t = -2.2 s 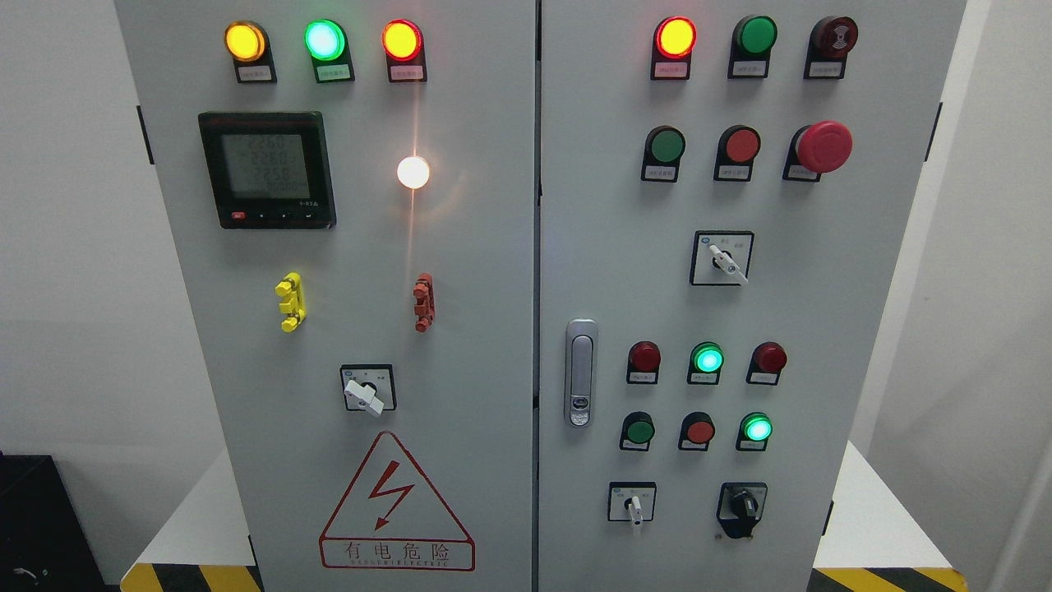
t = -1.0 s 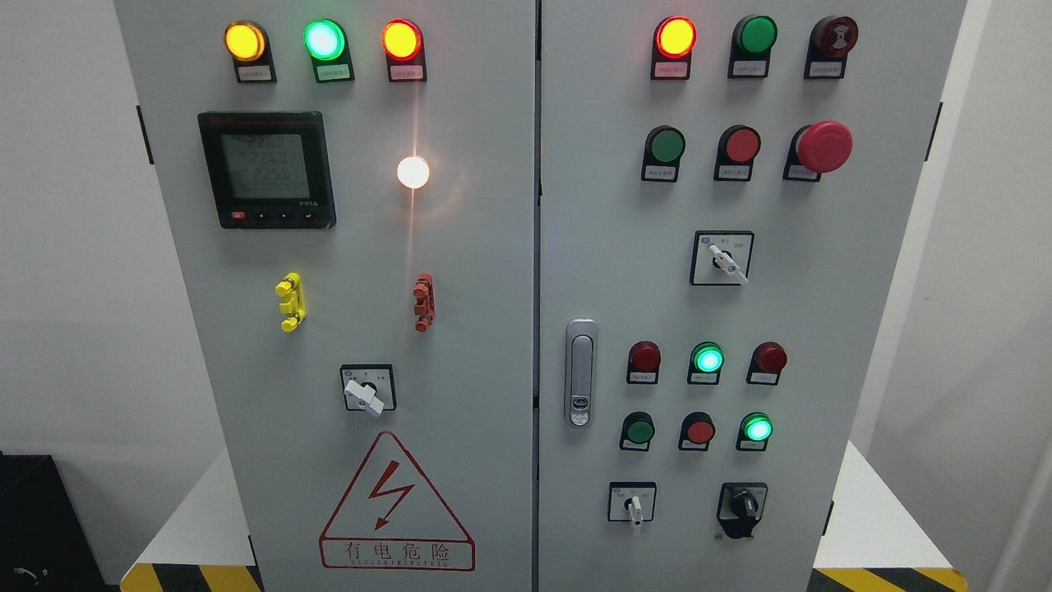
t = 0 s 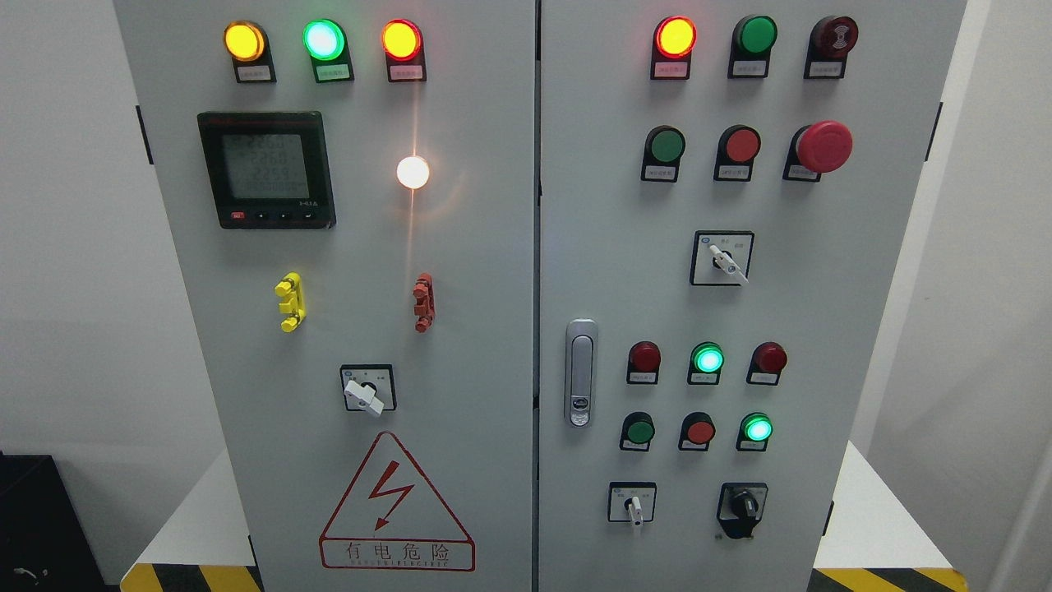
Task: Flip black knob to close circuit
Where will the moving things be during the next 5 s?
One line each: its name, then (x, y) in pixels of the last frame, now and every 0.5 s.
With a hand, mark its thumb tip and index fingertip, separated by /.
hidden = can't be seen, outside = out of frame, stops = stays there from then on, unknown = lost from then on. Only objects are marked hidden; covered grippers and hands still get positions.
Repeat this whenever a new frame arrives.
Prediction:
right robot hand: outside outside outside outside outside outside outside (703, 585)/(771, 579) (717, 551)/(783, 550) (726, 532)/(792, 532) (729, 528)/(795, 528)

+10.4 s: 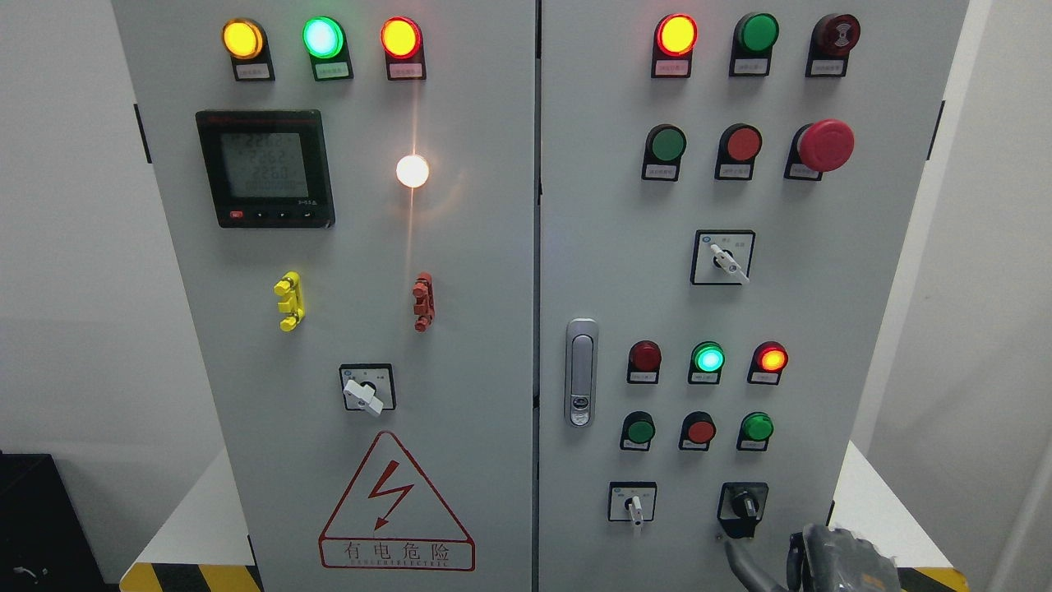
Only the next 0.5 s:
right robot hand: (730, 544)/(796, 544) (726, 574)/(770, 575)

